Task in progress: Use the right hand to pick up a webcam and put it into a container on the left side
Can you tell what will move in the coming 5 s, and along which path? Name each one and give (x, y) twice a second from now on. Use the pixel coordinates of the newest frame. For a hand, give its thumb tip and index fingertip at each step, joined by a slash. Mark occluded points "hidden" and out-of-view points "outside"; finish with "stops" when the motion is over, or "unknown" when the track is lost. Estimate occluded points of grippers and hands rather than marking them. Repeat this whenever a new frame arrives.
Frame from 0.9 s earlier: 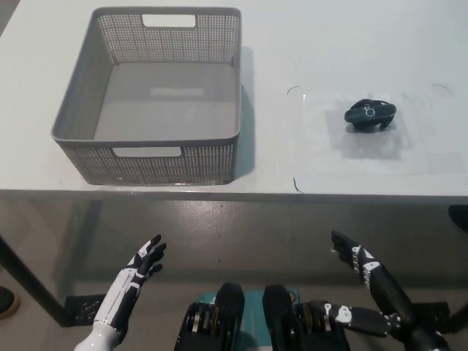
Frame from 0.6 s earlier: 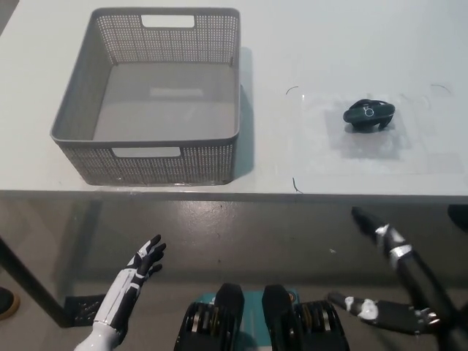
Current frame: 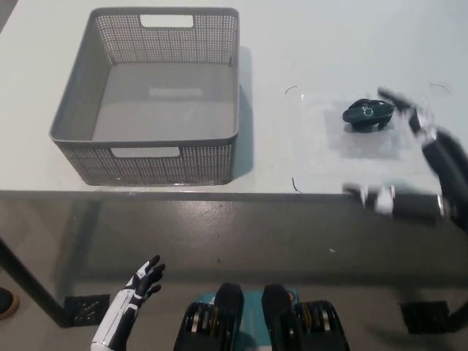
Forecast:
black webcam: (370, 115) (370, 115) (370, 115) (370, 115) (369, 117) (368, 114) (368, 91) (369, 67) hidden hidden (137, 29)
left robot hand: (159, 257)/(165, 265) (156, 257)/(162, 265) (153, 256)/(159, 265) (151, 254)/(158, 263) (150, 252)/(157, 261) (150, 250)/(156, 258) (150, 246)/(156, 254) (151, 244)/(157, 252) (151, 242)/(157, 250) (151, 240)/(158, 248) (152, 238)/(159, 246)
right robot hand: (344, 189)/(379, 91) (326, 86)/(352, 15) (317, 85)/(342, 34) (336, 121)/(358, 83) (349, 128)/(364, 92) (356, 125)/(365, 96) (357, 99)/(361, 77) (358, 75)/(363, 53) outside outside (136, 45)/(124, 10)

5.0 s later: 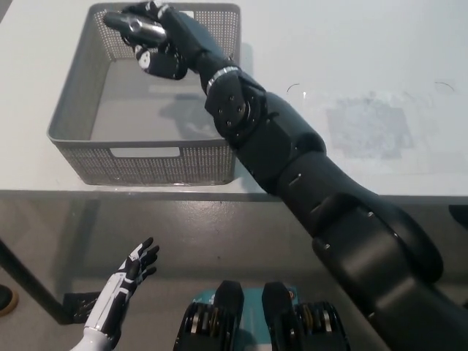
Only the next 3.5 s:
black webcam: (137, 29) (139, 54) (126, 97) (142, 84) (146, 80) stops
left robot hand: (152, 238)/(159, 246) (153, 234)/(160, 242) (155, 232)/(162, 241) (158, 232)/(164, 241) (158, 234)/(164, 243) (157, 235)/(163, 244) (153, 227)/(159, 235) (147, 220)/(153, 229)
right robot hand: (136, 45)/(124, 10) (138, 67)/(128, 38) (125, 79)/(140, 24) (135, 27)/(160, 4) (195, 5)/(233, 0) (286, 76)/(336, 7) (329, 217)/(372, 140) (332, 254)/(366, 192)

